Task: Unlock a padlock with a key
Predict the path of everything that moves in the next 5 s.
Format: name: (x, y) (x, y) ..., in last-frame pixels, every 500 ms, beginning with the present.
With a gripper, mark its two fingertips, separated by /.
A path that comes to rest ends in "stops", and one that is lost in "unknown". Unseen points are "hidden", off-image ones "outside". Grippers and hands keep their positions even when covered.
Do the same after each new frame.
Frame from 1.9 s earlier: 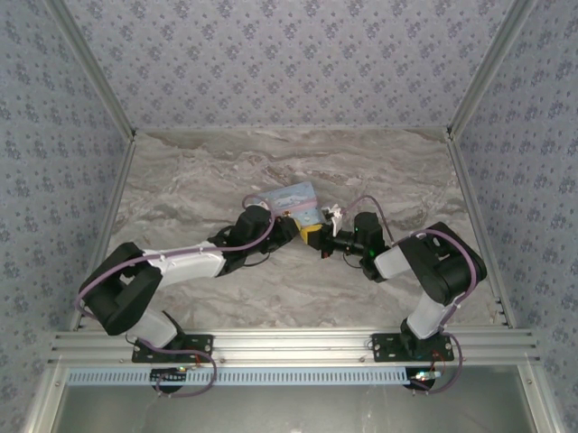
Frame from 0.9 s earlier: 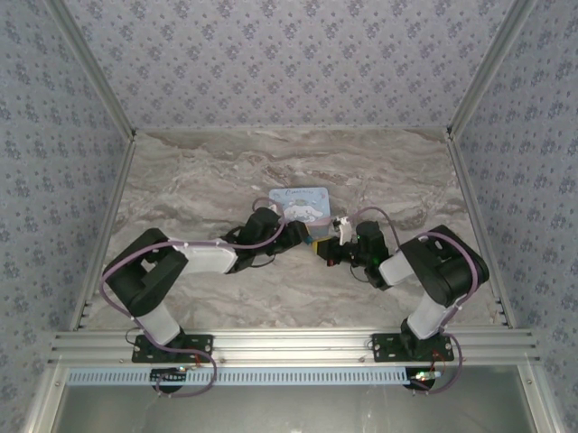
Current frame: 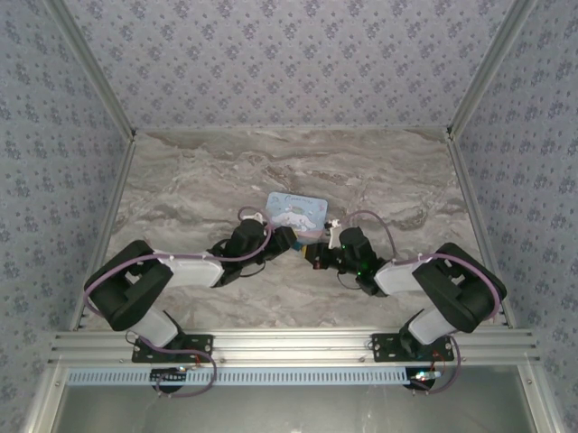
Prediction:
small teal padlock: (296, 245) (291, 246) (289, 246) (288, 246) stops
robot's left gripper: (288, 236)/(296, 230) (286, 242)/(293, 236) (282, 244)/(290, 236) stops
robot's right gripper: (304, 246)/(304, 246) (295, 246)/(296, 246) (295, 247)/(295, 247) (293, 247)/(293, 247) (292, 248)/(293, 248) (290, 247)/(296, 249) (298, 251)/(315, 243) (300, 266)/(315, 246) (295, 259)/(304, 245) (290, 252)/(297, 244) (291, 248)/(293, 245)

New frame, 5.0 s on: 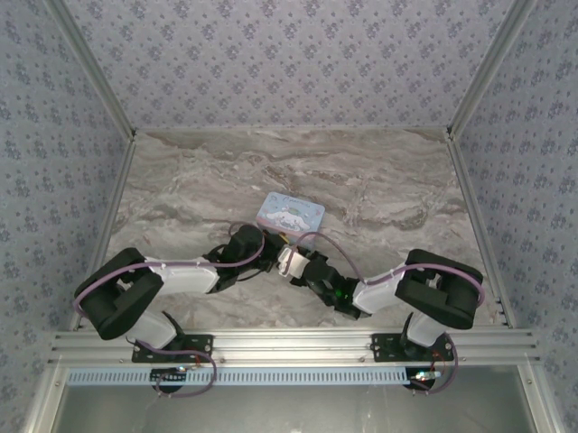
light blue cartoon tin box: (290, 220) (290, 220) (291, 218) (293, 216) (294, 215) (296, 215) (297, 215) (298, 216) (298, 216) (306, 216) (311, 217)
small teal padlock: (284, 244) (283, 244) (286, 243) (290, 242) (294, 241) (294, 243) (294, 245) (293, 246) (293, 246) (296, 244) (302, 244)
robot's left gripper: (287, 239)/(287, 239) (286, 238)/(286, 237) (287, 237)/(287, 237) (287, 243)/(291, 235) (274, 243)/(283, 229) (249, 240)/(263, 226) (235, 235)/(252, 219) (244, 222)/(264, 208) (262, 215)/(282, 204) (276, 220)/(297, 211) (284, 221)/(305, 212)
robot's right gripper: (291, 248)/(293, 245) (291, 246)/(292, 245) (291, 245)/(291, 245) (293, 245)/(294, 245) (299, 247)/(299, 247) (304, 245)/(305, 245) (306, 248)/(307, 249) (308, 252)/(316, 256) (319, 246)/(340, 251) (332, 251)/(352, 256) (333, 251)/(353, 256)

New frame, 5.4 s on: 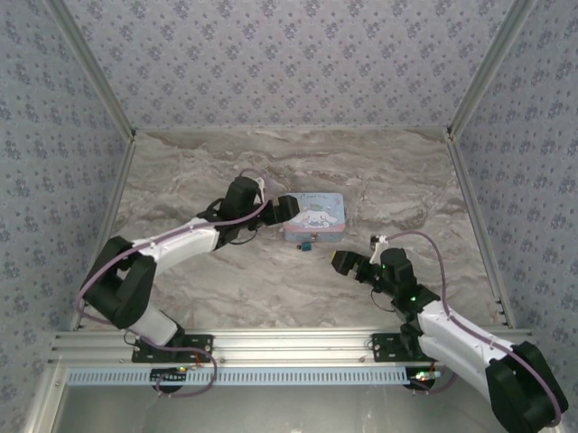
robot's left gripper: (274, 209)/(297, 201) (253, 217)/(279, 211) (240, 223)/(267, 217) (225, 227)/(252, 219) (220, 230)/(246, 222) (218, 232)/(244, 224) (217, 232)/(244, 223) (219, 232)/(245, 223) (247, 221)/(274, 215) (270, 216)/(296, 212) (268, 218)/(294, 214)
robot's right gripper: (334, 252)/(355, 258) (326, 243)/(345, 245) (310, 236)/(324, 236) (304, 235)/(315, 235) (307, 234)/(312, 234) (308, 235)/(309, 235) (311, 235)/(311, 235) (318, 234)/(319, 234) stops

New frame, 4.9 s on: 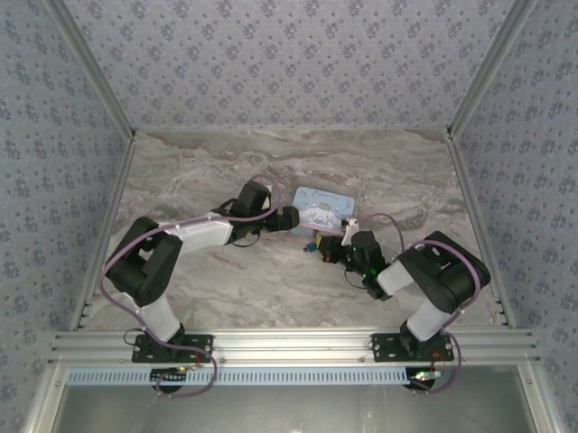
light blue cartoon tin box: (322, 215) (324, 216) (331, 218) (339, 218) (346, 217) (346, 217) (347, 217) (339, 216) stops
small teal padlock: (312, 245) (316, 245) (328, 246) (336, 247) (343, 246) (347, 245) (351, 244) (359, 250) (345, 263) (322, 280) (318, 282)
small silver key: (305, 250) (309, 250) (321, 251) (328, 251) (334, 251) (339, 250) (343, 250) (351, 253) (339, 270) (319, 290) (314, 292)
robot's left gripper: (269, 217)/(295, 213) (267, 219)/(293, 214) (262, 225)/(288, 220) (260, 227)/(287, 222) (283, 211)/(309, 209) (301, 215)/(328, 215) (300, 215)/(326, 215) (291, 212)/(317, 210) (283, 204)/(310, 201) (255, 225)/(282, 223) (238, 236)/(266, 233)
robot's right gripper: (320, 236)/(321, 236) (325, 237)/(325, 237) (336, 239)/(336, 239) (344, 241)/(344, 241) (351, 239)/(351, 239) (352, 240)/(352, 240) (361, 238)/(361, 239) (367, 243)/(368, 243) (347, 248)/(347, 248) (324, 269)/(325, 269) (318, 272)/(318, 272)

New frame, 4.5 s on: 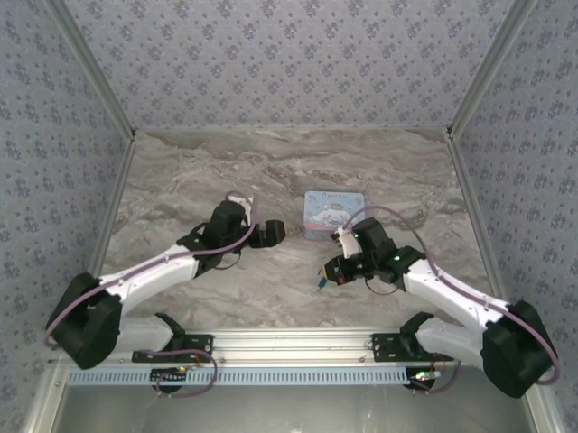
robot's left gripper: (256, 225)/(282, 223) (238, 236)/(266, 232) (229, 235)/(258, 231) (202, 222)/(234, 217) (162, 220)/(197, 213) (154, 227)/(188, 216) (155, 228)/(189, 217) (153, 228)/(186, 217) (159, 220)/(193, 216) (172, 211)/(205, 213) (169, 210)/(200, 211)
robot's right gripper: (324, 269)/(325, 269) (318, 272)/(318, 272) (317, 260)/(325, 259) (358, 218)/(385, 218) (406, 216)/(440, 226) (401, 219)/(434, 227) (396, 208)/(429, 212) (394, 201)/(426, 205) stops

